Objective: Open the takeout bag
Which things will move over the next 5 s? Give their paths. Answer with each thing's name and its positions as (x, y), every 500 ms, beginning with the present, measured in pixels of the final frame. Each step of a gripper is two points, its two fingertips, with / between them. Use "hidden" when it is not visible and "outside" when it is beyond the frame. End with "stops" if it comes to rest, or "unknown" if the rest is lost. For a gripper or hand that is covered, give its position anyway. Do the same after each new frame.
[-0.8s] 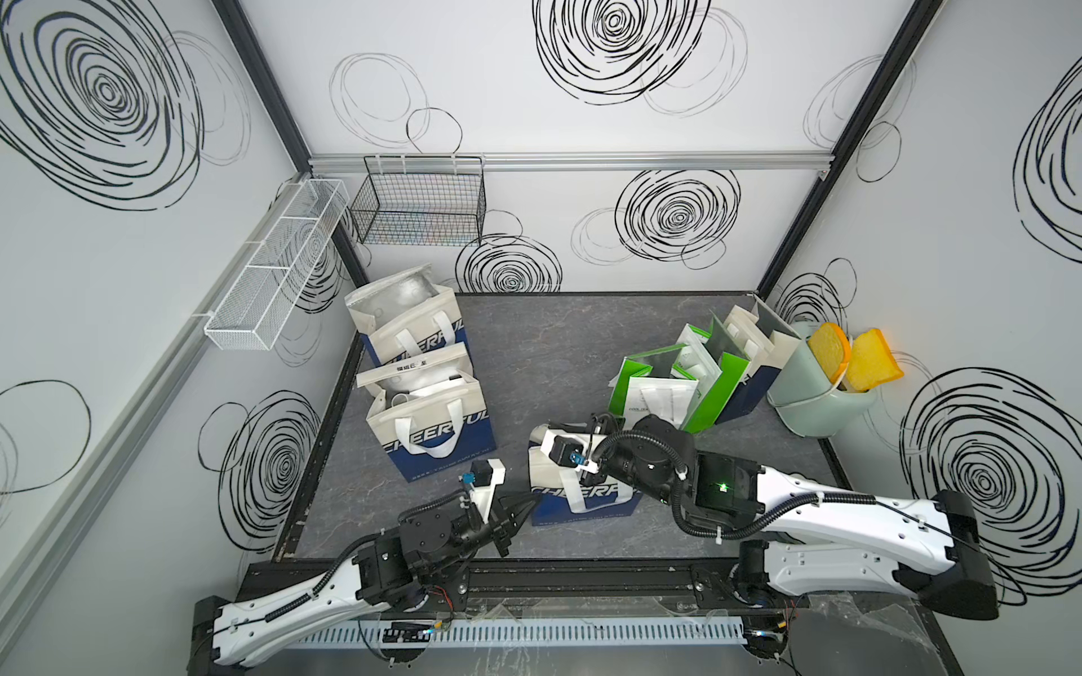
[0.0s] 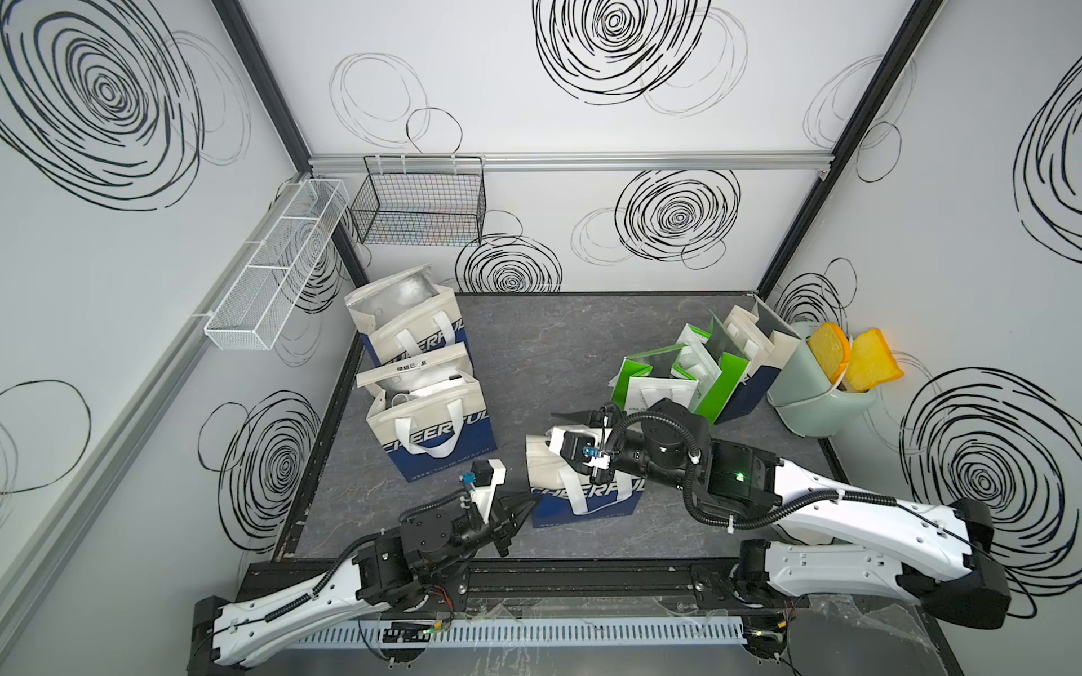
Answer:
robot's right gripper: (547, 443)/(553, 416) (569, 486)/(573, 458) (576, 465)/(582, 442) (575, 455)/(577, 443) (575, 448)/(576, 447) (584, 432)/(584, 431) (583, 422)/(584, 421) (584, 414)/(584, 413) (590, 400)/(590, 399) (582, 411)/(592, 374) (598, 452)/(598, 414)

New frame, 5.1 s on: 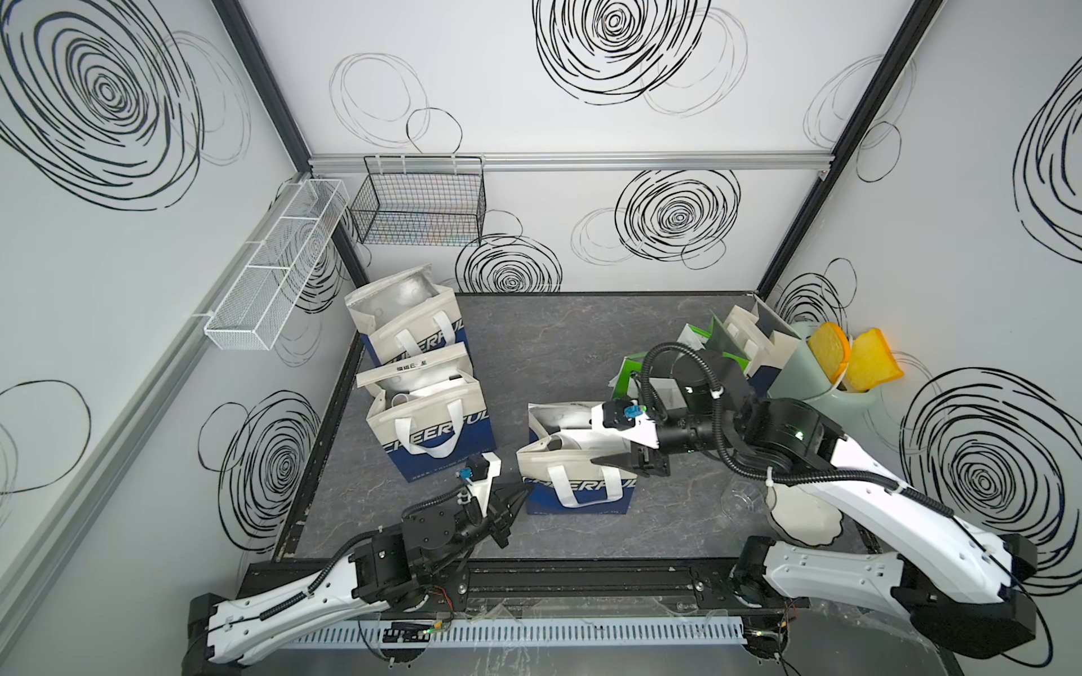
blue and cream takeout bag: (428, 412) (428, 412) (428, 412) (426, 409) (423, 401) (420, 392) (418, 380) (411, 373) (402, 365) stops
green and white bag: (707, 377) (707, 377) (707, 377) (707, 377) (707, 377) (709, 375) (719, 365) (725, 358) (730, 355) (734, 353) (739, 350)
navy and cream bag: (752, 357) (752, 357) (752, 357) (752, 357) (752, 357) (754, 355) (764, 348) (771, 345) (774, 342) (778, 340) (783, 338)
robot's left gripper: (531, 483)/(532, 483) (506, 459)/(533, 476) (475, 436)/(508, 444) (457, 446)/(501, 448) (448, 433)/(494, 431) (444, 424)/(487, 420) (447, 408)/(488, 404) (443, 388)/(485, 389) (429, 390)/(471, 392) stops
robot's right gripper: (592, 462)/(591, 425) (581, 464)/(582, 421) (617, 417)/(637, 386) (657, 427)/(674, 417) (643, 443)/(663, 436) (659, 411)/(679, 407) (667, 404)/(687, 400) (673, 391)/(695, 387) (676, 390)/(699, 384) (692, 385)/(722, 382) (687, 384)/(728, 380)

